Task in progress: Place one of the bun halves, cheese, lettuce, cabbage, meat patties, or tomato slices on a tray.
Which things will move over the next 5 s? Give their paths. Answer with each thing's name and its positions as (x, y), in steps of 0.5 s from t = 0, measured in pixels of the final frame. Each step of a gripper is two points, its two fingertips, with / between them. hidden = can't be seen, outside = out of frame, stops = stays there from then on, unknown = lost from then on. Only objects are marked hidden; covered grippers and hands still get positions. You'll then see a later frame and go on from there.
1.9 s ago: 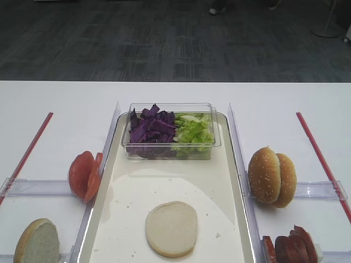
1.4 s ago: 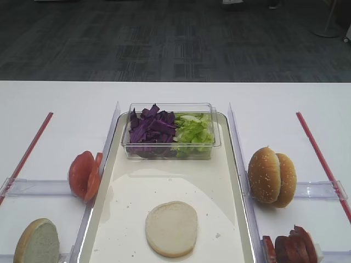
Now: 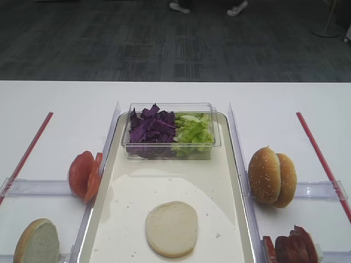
robot's right gripper: outside outside (347, 102)/outside (323, 89)/outside (306, 91)/(332, 89) (291, 91)/(315, 89) (282, 95)/(304, 94) (267, 96)/(289, 95) (235, 102)/(254, 99) (204, 106)/(222, 99) (189, 116)/(206, 107)

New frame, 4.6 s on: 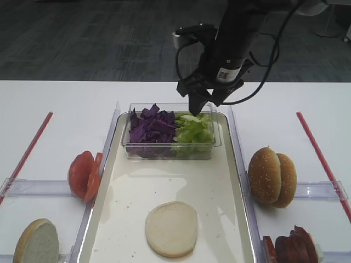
green lettuce leaf: (192, 131) (192, 131) (192, 132) (192, 133) (192, 134) (192, 134) (192, 134) (191, 129) (190, 121) (193, 111) (194, 117)
robot's right gripper: (198, 109)/(215, 101) (191, 116)/(208, 107) (191, 128)/(208, 118) (191, 131)/(204, 124) (190, 132)/(202, 125) (194, 130)/(200, 127) (196, 129)/(197, 128) (193, 118)/(194, 117) (194, 110)/(195, 109) (198, 98)/(199, 97) (199, 103)/(200, 103)

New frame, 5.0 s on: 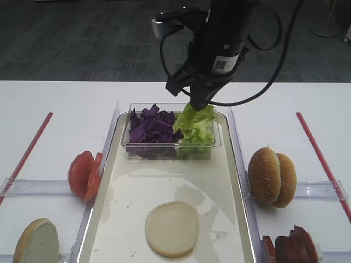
green lettuce leaf: (194, 117) (190, 147) (174, 191) (170, 195) (169, 199) (170, 202) (172, 205) (169, 203) (168, 203) (170, 218) (172, 220)
robot's right gripper: (199, 103)/(200, 103) (194, 136)/(195, 135) (180, 176)/(181, 175) (177, 190)/(178, 189) (173, 184)/(174, 182) (176, 194)/(177, 193) (174, 196)/(175, 195) (170, 197)/(171, 195) (170, 192)/(171, 190) (179, 209)/(180, 208) (181, 216)/(182, 215)

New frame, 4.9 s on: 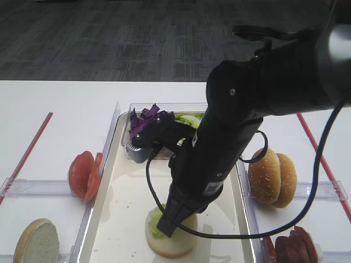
robot's right gripper: (181, 214)/(181, 212) (182, 221)/(183, 220) (181, 223)/(184, 218) (177, 228)/(186, 214) (175, 228)/(185, 211) (170, 218)/(181, 201) (162, 197)/(174, 181) (164, 185)/(176, 169) (185, 140)/(198, 129) (236, 103)/(250, 97) (273, 97)/(289, 93)

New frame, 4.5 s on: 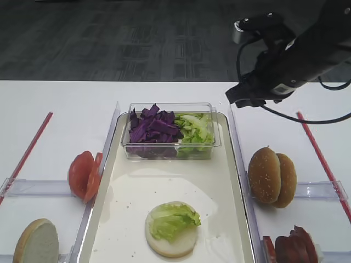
robot's right gripper: (238, 103)/(253, 96) (274, 97)/(290, 94) (301, 109)/(319, 108) (307, 122)/(327, 121) (327, 115)/(349, 114) outside outside outside stops

